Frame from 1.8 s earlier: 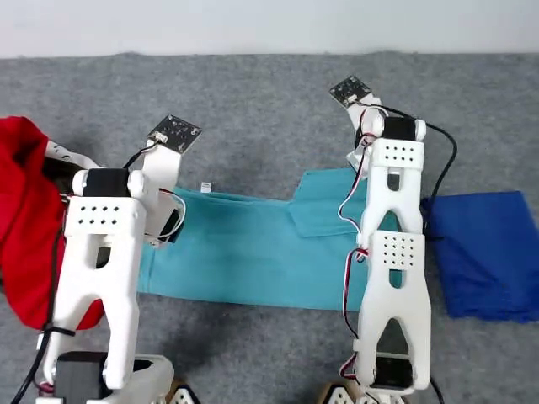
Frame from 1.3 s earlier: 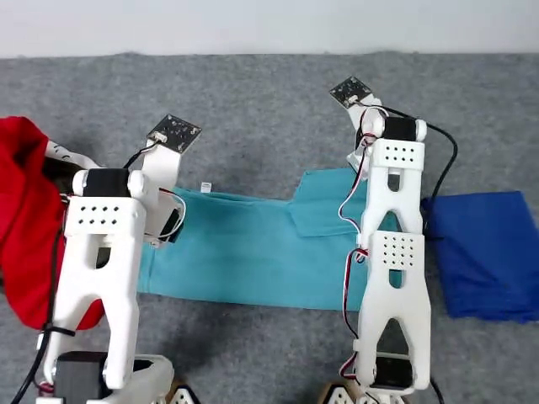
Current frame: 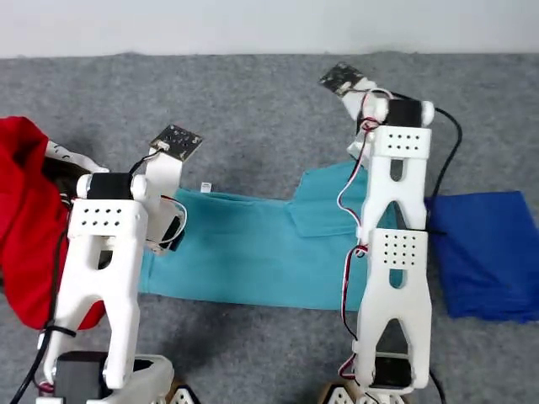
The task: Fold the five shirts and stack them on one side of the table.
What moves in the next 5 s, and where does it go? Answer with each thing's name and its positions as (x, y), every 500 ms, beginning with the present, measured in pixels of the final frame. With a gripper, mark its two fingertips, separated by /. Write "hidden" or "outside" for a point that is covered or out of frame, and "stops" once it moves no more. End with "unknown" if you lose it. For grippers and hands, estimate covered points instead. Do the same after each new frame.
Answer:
left gripper: (161, 242)/(171, 245) (161, 242)/(171, 245) (161, 242)/(171, 245) (161, 242)/(171, 245) (161, 242)/(171, 245) (152, 244)/(166, 247) (142, 247)/(160, 250) (131, 251)/(154, 253) (140, 251)/(156, 254) (148, 252)/(157, 254) (147, 238)/(154, 241)
right gripper: (365, 171)/(373, 167) (359, 174)/(366, 170) (360, 220)/(367, 217) (365, 248)/(372, 246) (375, 249)/(381, 246) (375, 252)/(385, 247) (374, 255)/(388, 247) (372, 258)/(390, 247) (372, 259)/(390, 248) (372, 261)/(389, 250) (393, 262)/(411, 251)

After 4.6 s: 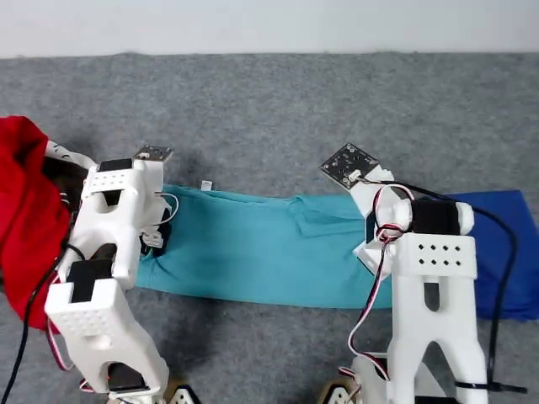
teal shirt: (271, 249) (277, 248) (302, 247) (316, 245) (331, 244) (340, 244) (345, 245) (348, 246) stops
left gripper: (150, 252)/(157, 254) (159, 238)/(166, 240) (218, 235)/(224, 238) (276, 233)/(282, 237) (335, 230)/(340, 235) (366, 245)/(371, 250) (378, 247)/(389, 261) (378, 239)/(392, 254) (376, 229)/(392, 244) (339, 245)/(352, 261) (302, 262)/(312, 277)
right gripper: (371, 261)/(389, 250) (399, 265)/(417, 255) (429, 284)/(448, 279) (468, 300)/(484, 303) (508, 317)/(521, 327) (515, 320)/(528, 332) (513, 321)/(526, 333) (510, 321)/(523, 333) (507, 321)/(520, 332) (503, 317)/(517, 328) (500, 313)/(514, 324)

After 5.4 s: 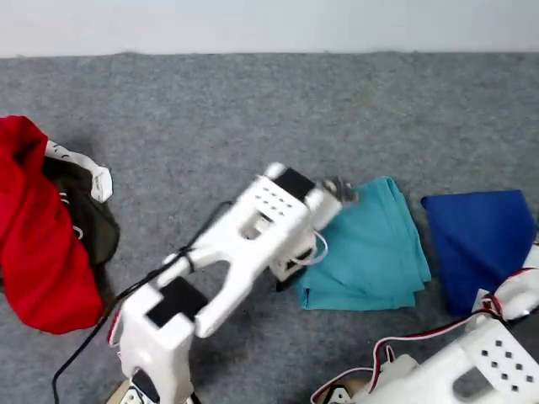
teal shirt: (350, 247) (350, 247) (350, 247) (350, 247) (350, 247) (350, 247) (352, 247) (403, 240) (453, 234) (479, 252) (478, 265)
left gripper: (273, 275)/(280, 290) (279, 284)/(286, 296) (281, 285)/(288, 296) (264, 260)/(274, 268) (250, 240)/(263, 248) (247, 247)/(259, 254) stops
right gripper: (497, 311)/(511, 321) (497, 311)/(511, 321) (488, 305)/(503, 314) (443, 274)/(463, 279) (403, 247)/(425, 249) (379, 231)/(401, 233) (383, 229)/(392, 230) (444, 232)/(452, 235) (505, 235)/(512, 240) (531, 268)/(537, 274) (529, 288)/(537, 298)

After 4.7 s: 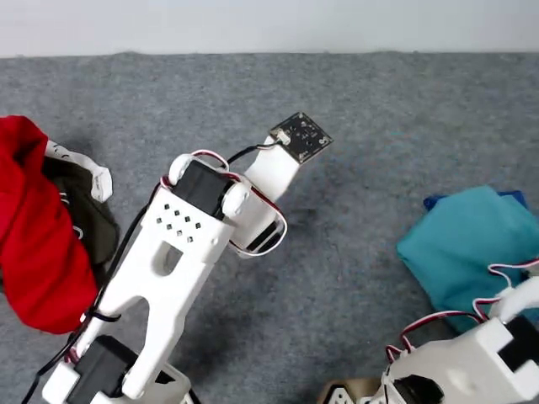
red shirt: (37, 233) (37, 233) (37, 233) (37, 233) (37, 233) (37, 238) (50, 249) (124, 251) (198, 253) (257, 256) (259, 259)
left gripper: (247, 248)/(259, 255) (247, 251)/(259, 258) (146, 221)/(165, 224) (66, 198)/(89, 198) outside outside outside outside outside (342, 269)/(350, 277) (295, 239)/(316, 251)
right gripper: (530, 284)/(536, 290) (529, 290)/(537, 303) (480, 260)/(497, 267) (438, 237)/(461, 238) (426, 240)/(449, 242) (426, 240)/(449, 242) (431, 241)/(453, 243) (454, 247)/(475, 252) (477, 253)/(496, 261) (496, 258)/(514, 268) (496, 258)/(514, 268)

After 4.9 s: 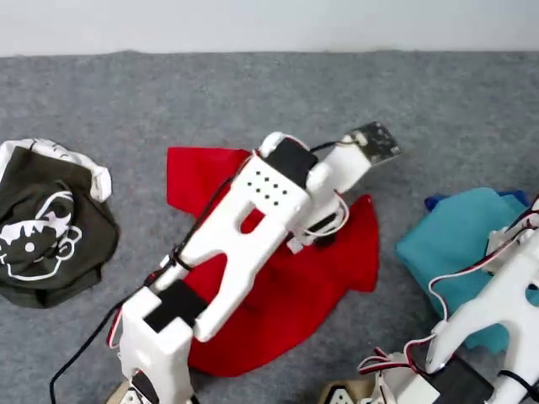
red shirt: (259, 259) (259, 259) (259, 259) (259, 254) (248, 245) (237, 238) (237, 238) (236, 238) (234, 237) (232, 237) (223, 217)
left gripper: (302, 235)/(324, 246) (269, 256)/(282, 272) (277, 278)/(284, 286) (280, 255)/(287, 260) (229, 224)/(241, 229) (172, 214)/(191, 221) (164, 227)/(183, 234) (166, 228)/(181, 233) (167, 225)/(179, 229) (168, 221)/(177, 226) (149, 183)/(157, 187)
right gripper: (496, 258)/(514, 268) (496, 258)/(514, 268) (496, 258)/(514, 268) (487, 250)/(505, 259) (422, 234)/(443, 235) (344, 240)/(365, 231) (317, 273)/(335, 260) (318, 276)/(333, 263) (315, 256)/(326, 247) (312, 236)/(320, 231) (376, 174)/(386, 171)

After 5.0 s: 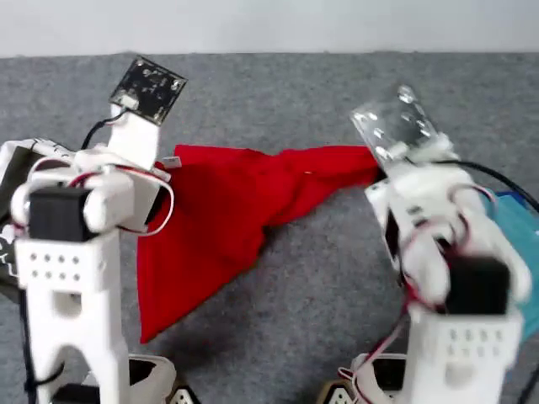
red shirt: (223, 217) (244, 215) (328, 238) (307, 254) (300, 234) (288, 235) (279, 224) (268, 215) (261, 234) (264, 248) (267, 262)
left gripper: (149, 183)/(157, 187) (125, 174)/(134, 178) (64, 159)/(73, 173) (89, 161)/(99, 175) (153, 167)/(161, 172) (151, 169)/(159, 173) (157, 147)/(166, 152) (164, 127)/(172, 131) (154, 164)/(162, 167) (148, 203)/(156, 207) (141, 242)/(149, 247)
right gripper: (376, 174)/(386, 171) (426, 166)/(440, 157) (536, 227)/(537, 228) (525, 204)/(530, 204) (464, 137)/(480, 133) (445, 138)/(459, 134) (429, 118)/(441, 115) (397, 104)/(407, 101) (374, 153)/(383, 150) (373, 217)/(381, 213) (371, 280)/(380, 275)

